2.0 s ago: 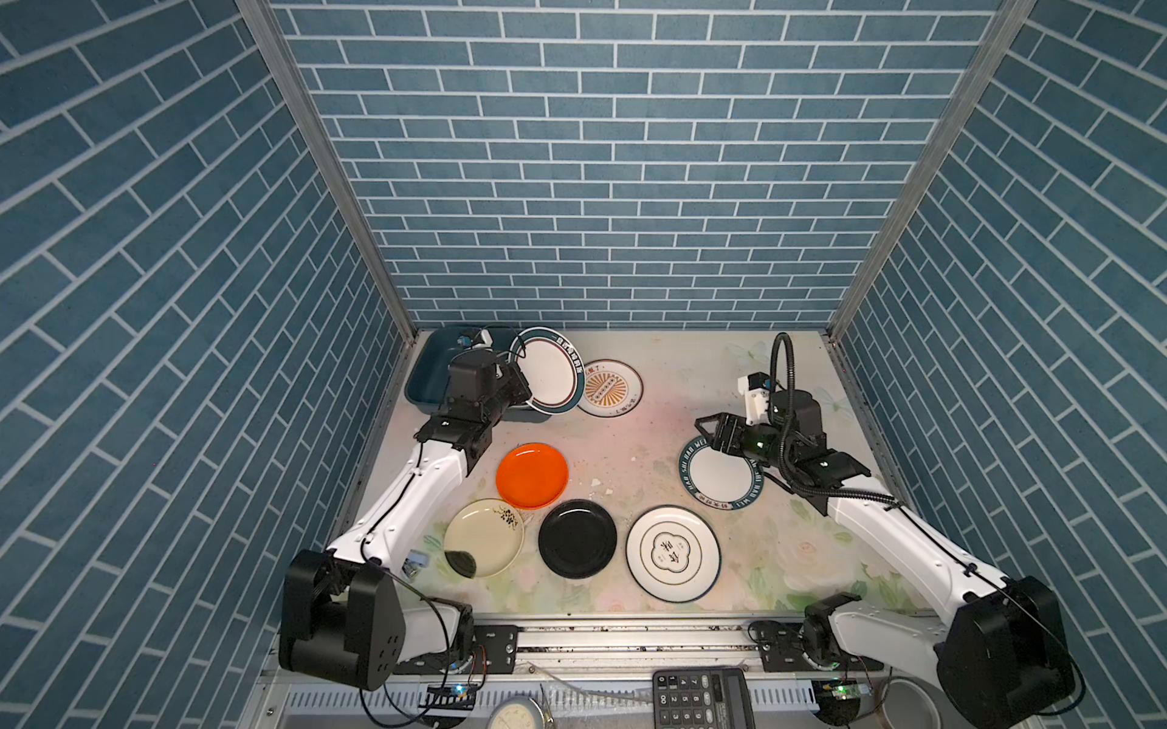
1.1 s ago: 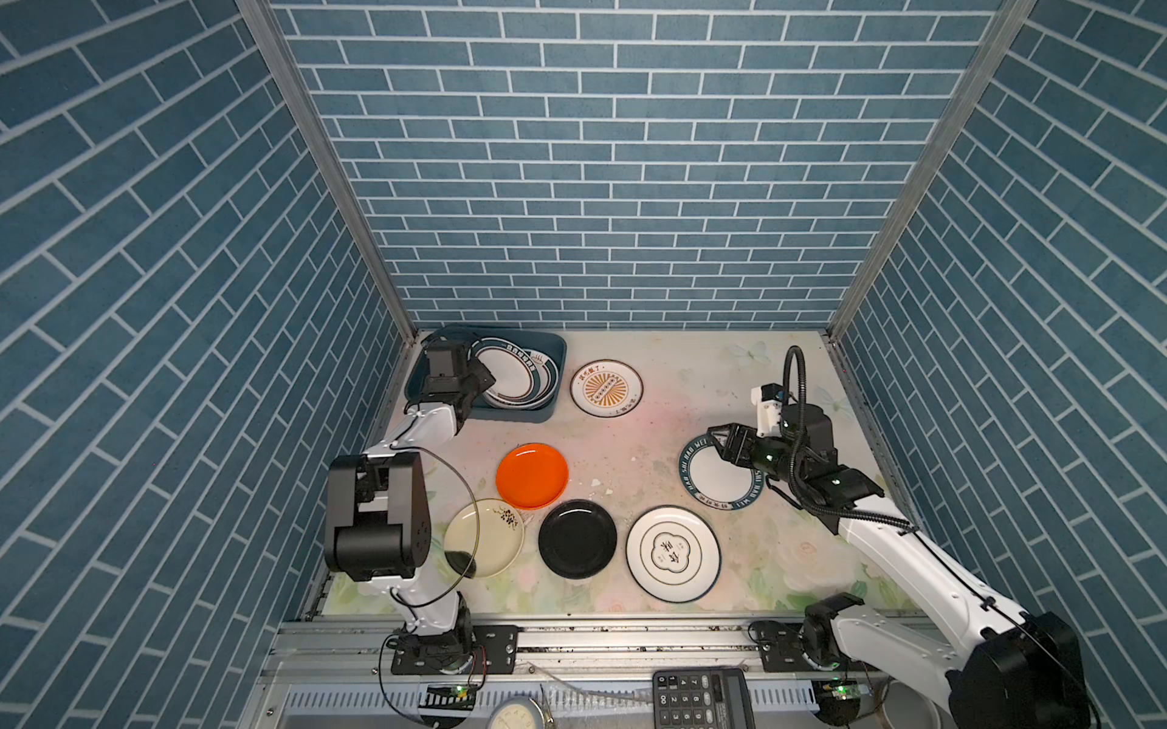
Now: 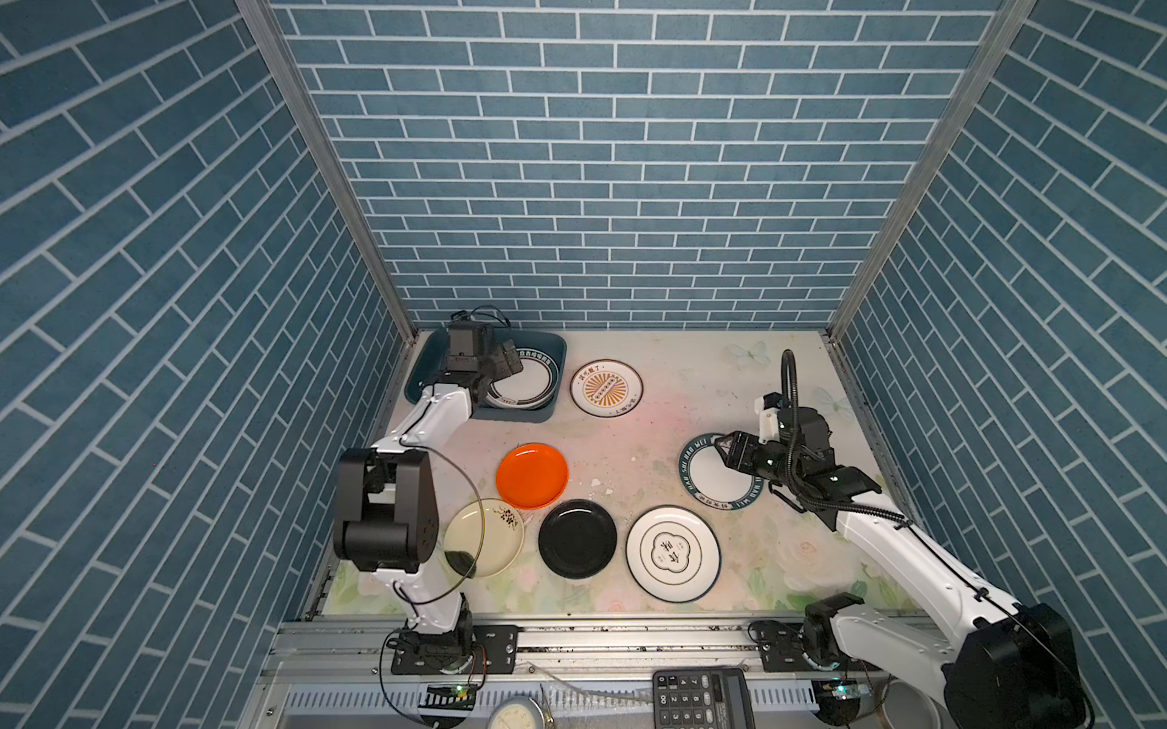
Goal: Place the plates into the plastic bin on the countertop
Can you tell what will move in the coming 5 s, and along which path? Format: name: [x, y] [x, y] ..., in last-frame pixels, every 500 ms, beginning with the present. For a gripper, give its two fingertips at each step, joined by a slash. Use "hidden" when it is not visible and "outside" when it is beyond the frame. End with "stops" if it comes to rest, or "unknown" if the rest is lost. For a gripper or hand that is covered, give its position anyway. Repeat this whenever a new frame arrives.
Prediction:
robot's left gripper: [471, 366]/[511, 352] [479, 389]/[522, 376] [523, 408]/[563, 405] [532, 406]/[570, 404] stops
robot's right gripper: [716, 442]/[737, 448] [727, 449]/[750, 456] [727, 482]/[748, 491] [725, 513]/[744, 524] [720, 517]/[735, 530] [723, 506]/[735, 519] [736, 503]/[744, 514] [742, 504]/[747, 509] [739, 496]/[741, 499] [736, 483]/[738, 485] [740, 479]/[741, 480]

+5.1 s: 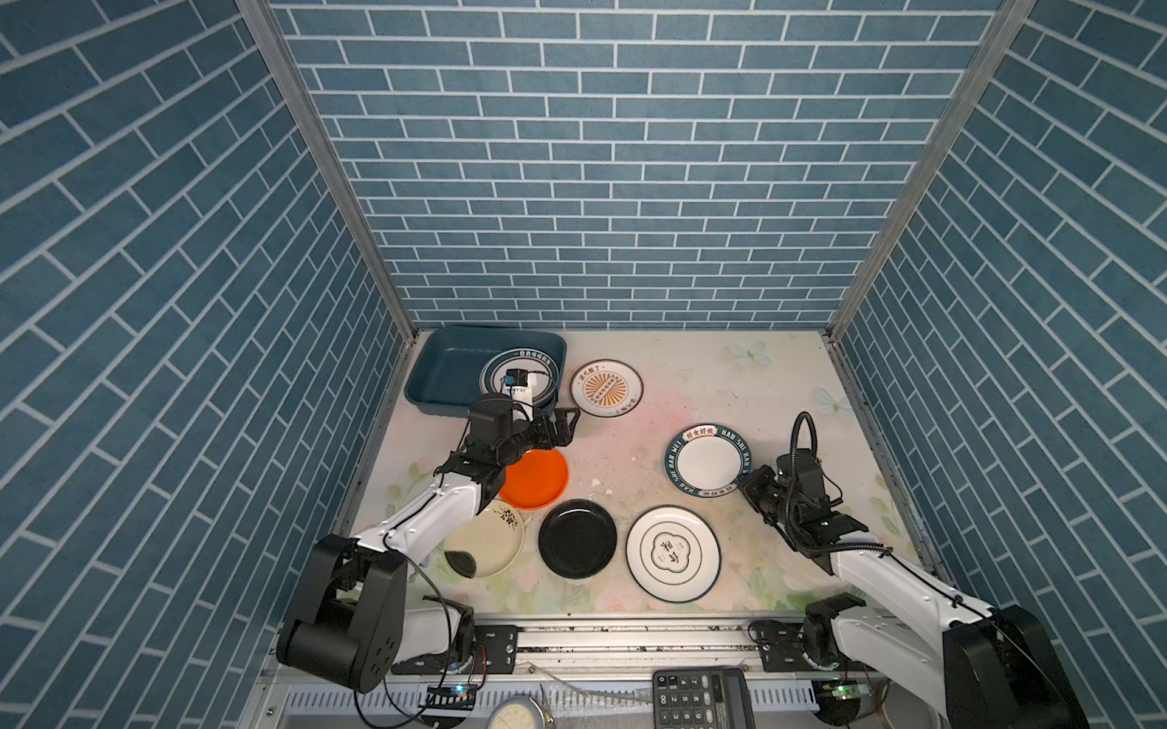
white plate with teal lettered rim: [707, 459] [687, 439] [659, 415] [628, 406] [615, 408] [607, 414] [606, 420] [607, 428] [604, 434] [595, 412] [571, 376]
robot's left gripper: [542, 411]/[579, 411] [551, 436]/[586, 436] [556, 431]/[591, 434] [562, 434]/[595, 436] [568, 436]/[594, 437] [572, 435]/[590, 435] [577, 435]/[586, 435] [583, 433]/[585, 433] [578, 441]/[580, 441] [574, 431]/[576, 430] [552, 387]/[555, 386]
robot's right gripper: [740, 477]/[741, 478] [733, 453]/[734, 454] [702, 423]/[703, 424] [664, 413]/[665, 414] [651, 420]/[652, 421] [645, 420]/[646, 421] [642, 424]/[643, 425] [637, 430]/[650, 439] [643, 428]/[661, 436] [658, 424]/[679, 432] [668, 428]/[693, 430]

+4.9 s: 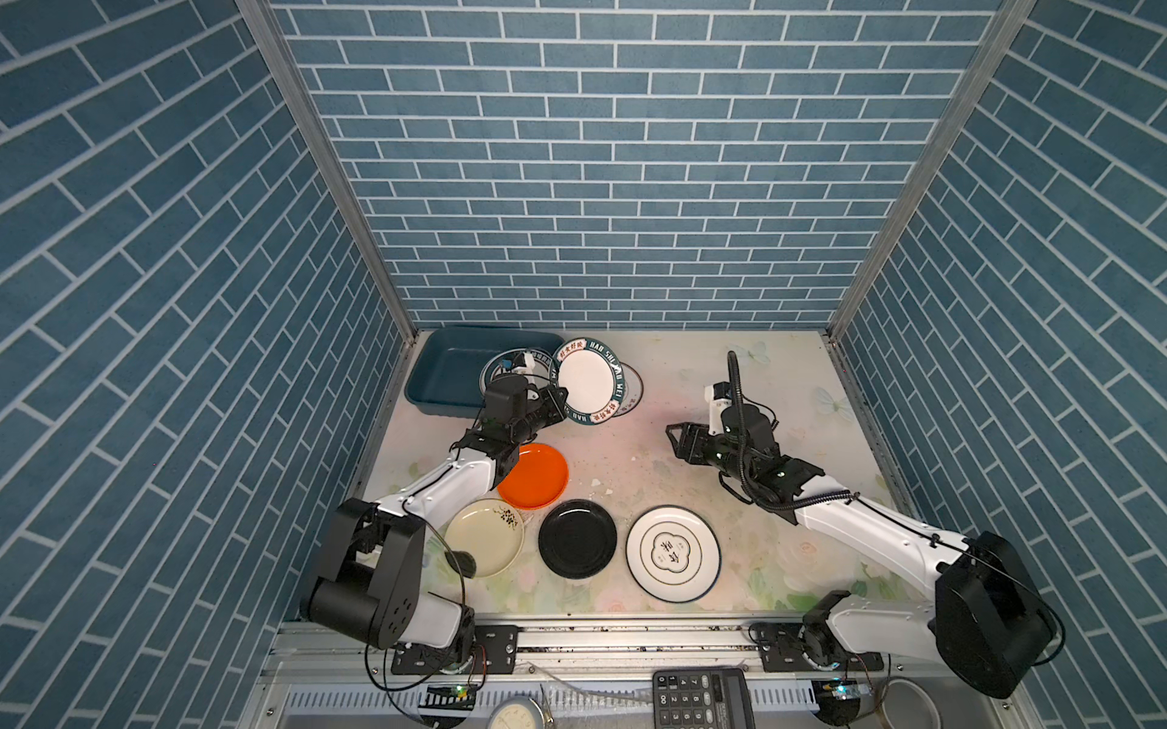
white plate with teal lettered rim: [587, 381] [525, 365] [502, 364] [517, 371] [523, 375] stops
robot's left gripper: [563, 391]/[565, 390] [492, 373]/[494, 371] [485, 374]/[487, 373] [493, 373]/[505, 364] [485, 378]/[520, 361] [471, 377]/[513, 362] [473, 416]/[513, 398] [483, 421]/[521, 407] [520, 428]/[557, 425] [532, 421]/[567, 425] [540, 426]/[575, 430]
robot's right gripper: [667, 429]/[692, 432] [666, 431]/[690, 430] [654, 430]/[675, 425] [655, 434]/[675, 429] [657, 433]/[678, 429] [659, 422]/[680, 424] [660, 398]/[680, 404] [654, 389]/[673, 398] [659, 382]/[675, 393] [649, 377]/[660, 388] [646, 390]/[654, 399]

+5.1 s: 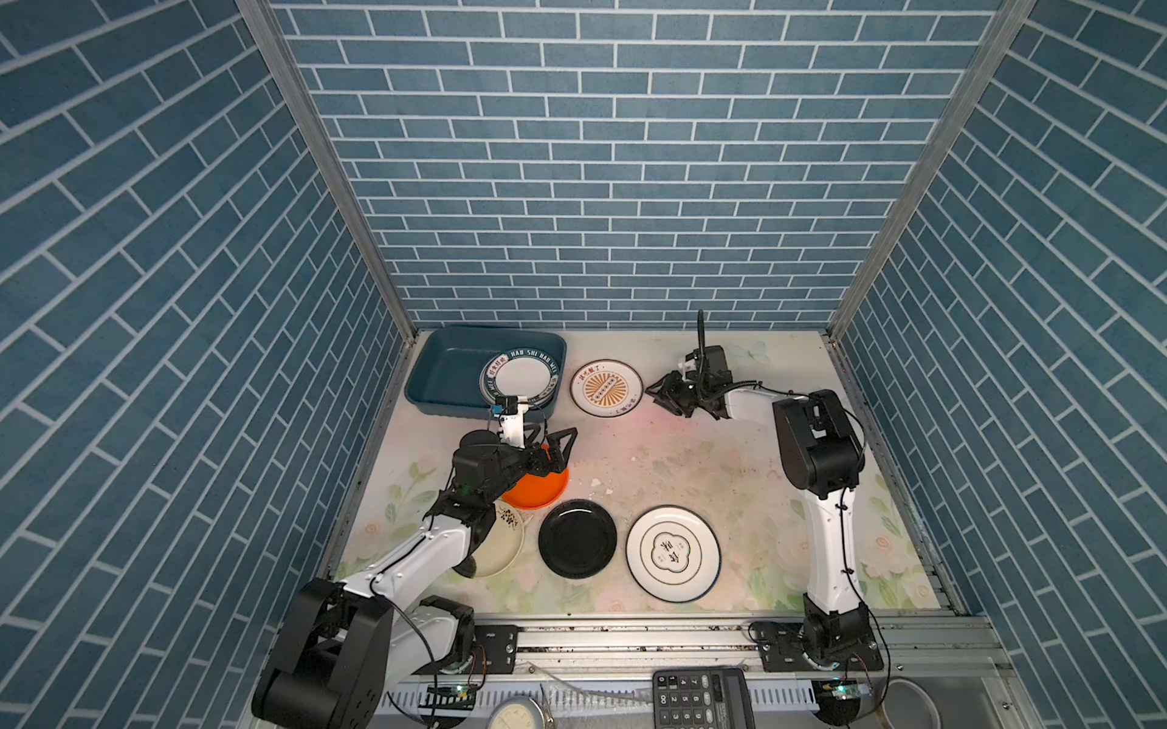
white plate with orange sunburst: [607, 388] [607, 388] [607, 388] [604, 386] [607, 386] [627, 390] [643, 401] [659, 413] [666, 418] [671, 430] [673, 439]
robot's left gripper: [541, 426]/[576, 431] [532, 430]/[570, 437] [527, 430]/[566, 436] [522, 435]/[562, 441] [521, 435]/[562, 440] [522, 435]/[563, 441] [528, 434]/[570, 444] [528, 434]/[571, 442] [534, 417]/[576, 416] [563, 411]/[602, 409] [589, 418]/[628, 422]
robot's right gripper: [646, 390]/[654, 399] [640, 387]/[647, 394] [634, 388]/[639, 394] [634, 389]/[636, 391] [641, 391]/[641, 391] [659, 395]/[660, 396] [676, 407]/[677, 408] [694, 420]/[695, 420] [711, 414]/[713, 415] [721, 432]/[722, 432] [716, 441]/[717, 441]

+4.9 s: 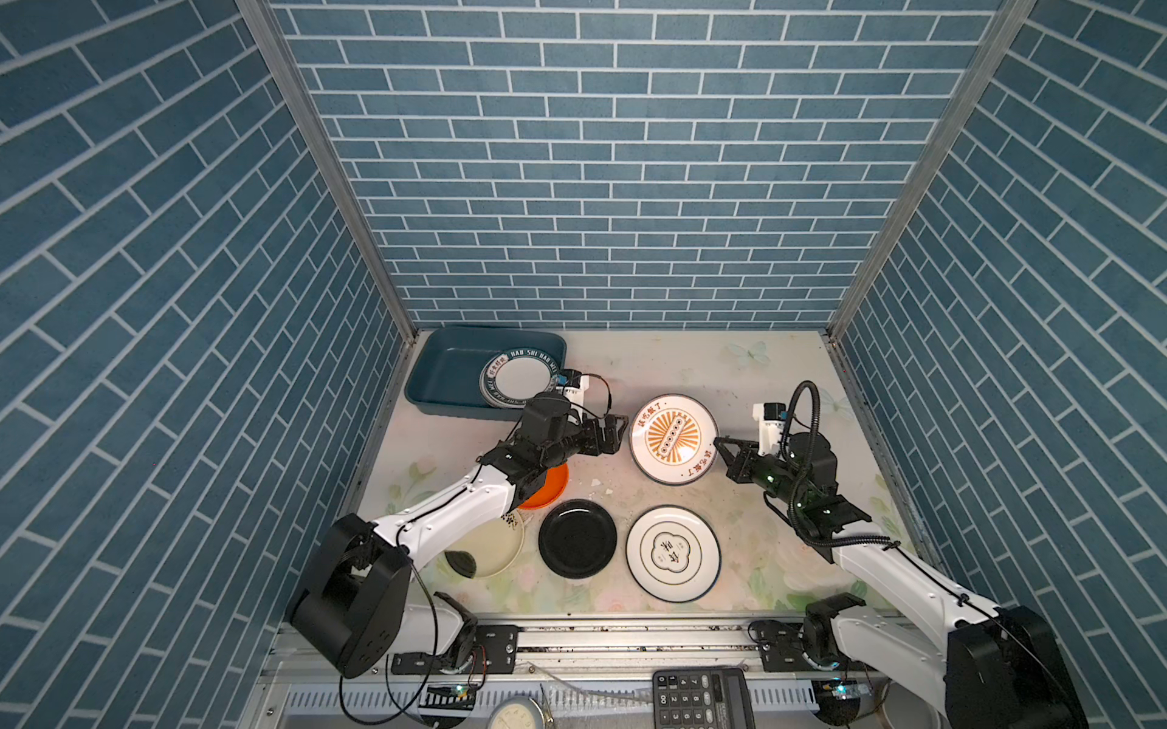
white plate with orange sunburst: [673, 439] [675, 437] [675, 428] [672, 429] [675, 430] [671, 430] [645, 416] [589, 380] [556, 365] [537, 362] [518, 360]
robot's left gripper: [588, 416]/[627, 420] [601, 422]/[638, 427] [607, 422]/[641, 426] [626, 420]/[638, 421] [637, 419]/[638, 419] [636, 416]/[638, 416] [612, 404]/[614, 404] [559, 380]/[561, 380] [497, 350]/[499, 349] [479, 343]/[481, 342] [485, 354]/[487, 352]

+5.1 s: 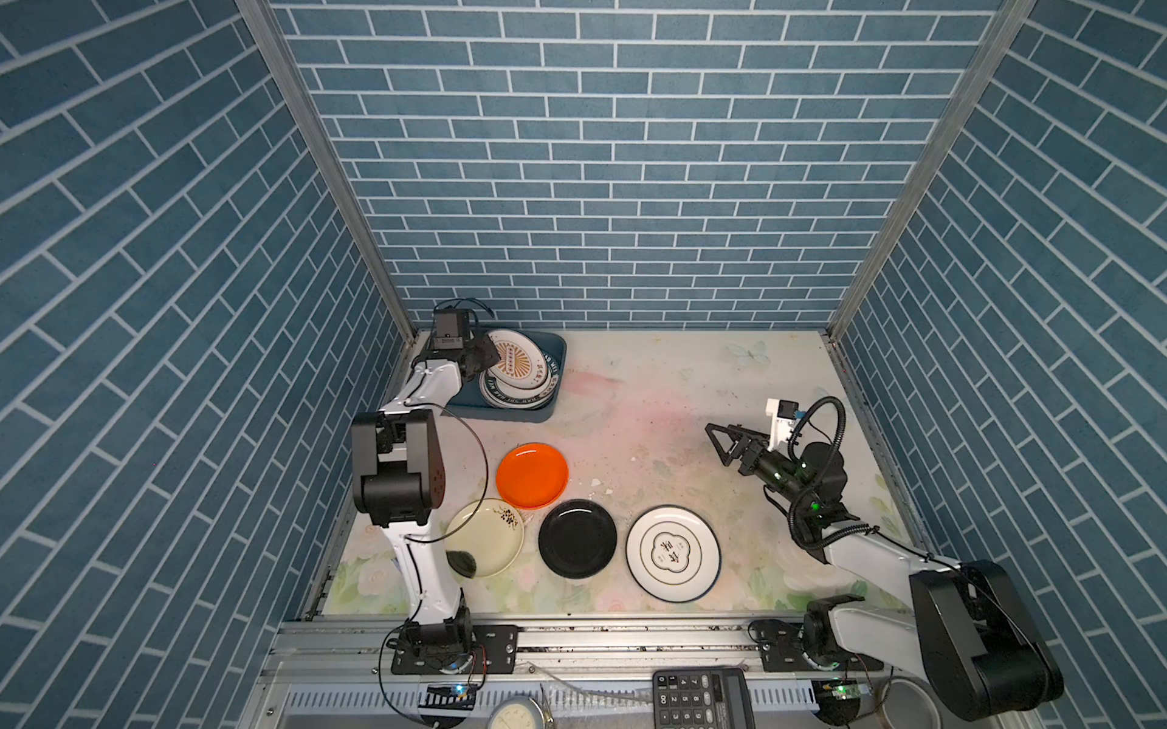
robot's left gripper: [482, 355]/[491, 351] [469, 358]/[508, 345] [468, 346]/[512, 336] [484, 339]/[535, 333] [500, 415]/[544, 405] [506, 433]/[548, 425] [539, 431]/[573, 429] stops
robot's right gripper: [708, 426]/[727, 428] [706, 429]/[725, 432] [708, 429]/[729, 433] [717, 429]/[743, 431] [740, 427]/[777, 434] [742, 441]/[782, 447] [730, 473]/[765, 479] [719, 490]/[750, 499] [715, 505]/[739, 516] [702, 527]/[725, 534] [704, 540]/[720, 545]

